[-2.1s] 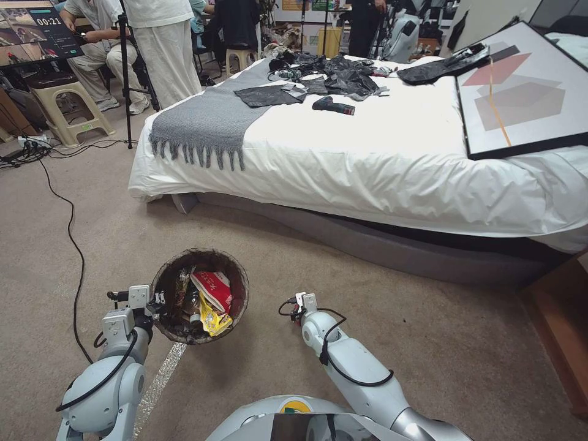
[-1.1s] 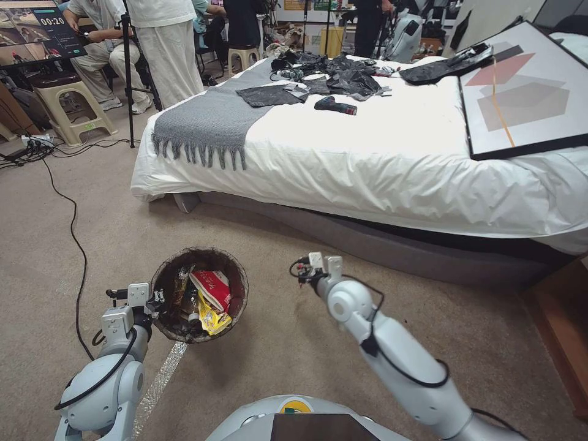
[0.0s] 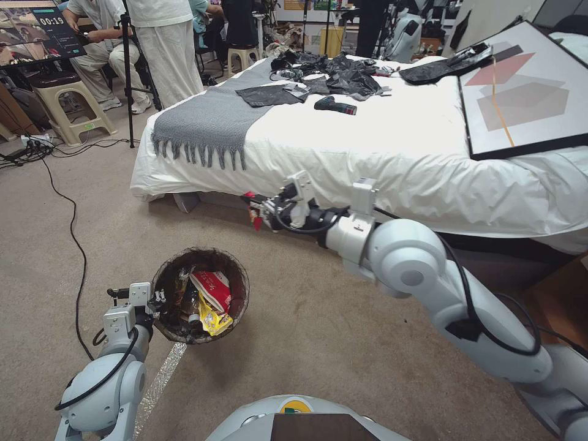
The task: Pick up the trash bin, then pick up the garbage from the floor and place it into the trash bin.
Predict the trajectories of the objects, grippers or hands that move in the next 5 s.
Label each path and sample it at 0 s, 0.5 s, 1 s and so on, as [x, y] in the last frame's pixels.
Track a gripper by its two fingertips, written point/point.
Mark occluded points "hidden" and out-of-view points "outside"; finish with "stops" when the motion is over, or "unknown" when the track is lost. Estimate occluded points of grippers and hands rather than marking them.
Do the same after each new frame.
small red wrapper: [254, 210] [180, 221] [184, 245] [188, 270] [188, 278] [188, 280] [190, 278] stops
robot's right gripper: [241, 201]/[241, 201] [166, 212]/[165, 212] [149, 258]/[149, 258] [179, 274]/[179, 274] [180, 281]/[180, 281] [182, 284]/[182, 284] [194, 281]/[190, 284] [199, 273]/[179, 286] [200, 255]/[168, 274] [217, 212]/[181, 226] [319, 192]/[289, 203]

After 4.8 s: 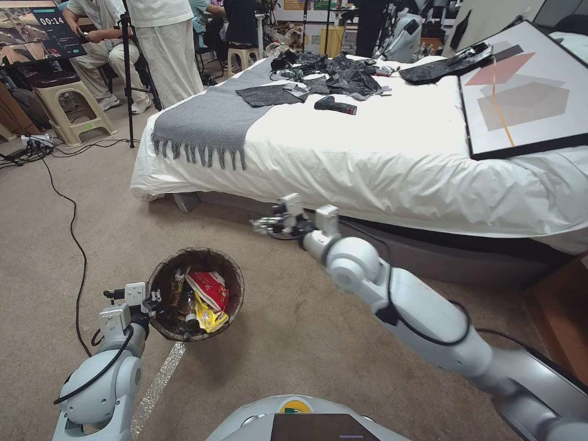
robot's right gripper: [277, 199]/[247, 212] [392, 196]/[357, 200] [444, 226]/[401, 224] [451, 226]/[406, 224] [443, 228]/[400, 225] [439, 229]/[396, 227] [437, 232]/[395, 229] [435, 233]/[393, 231] [433, 233]/[391, 232] [428, 234]/[387, 234] [426, 235]/[385, 234]

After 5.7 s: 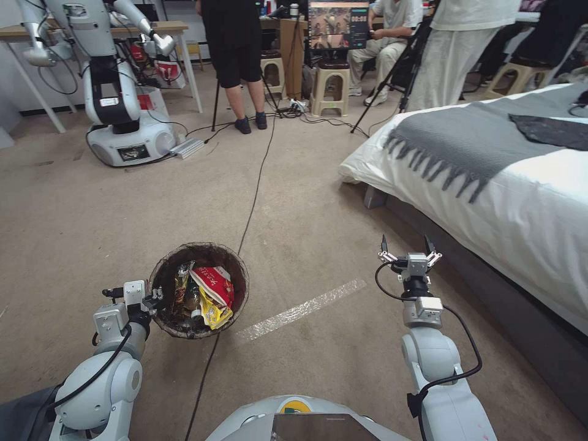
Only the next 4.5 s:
small red wrapper: [192, 268] [193, 268] [195, 267] [202, 265] [202, 267] [196, 278] [194, 283] [199, 281] stops
robot's left gripper: [157, 278]/[159, 278] [157, 278]/[159, 278] [160, 276]/[162, 275] [166, 273]/[168, 273] [174, 276]/[175, 276] [164, 292]/[165, 291] [165, 300]/[167, 299] [157, 298]/[174, 291] [119, 261]/[167, 252] [118, 244]/[168, 239]

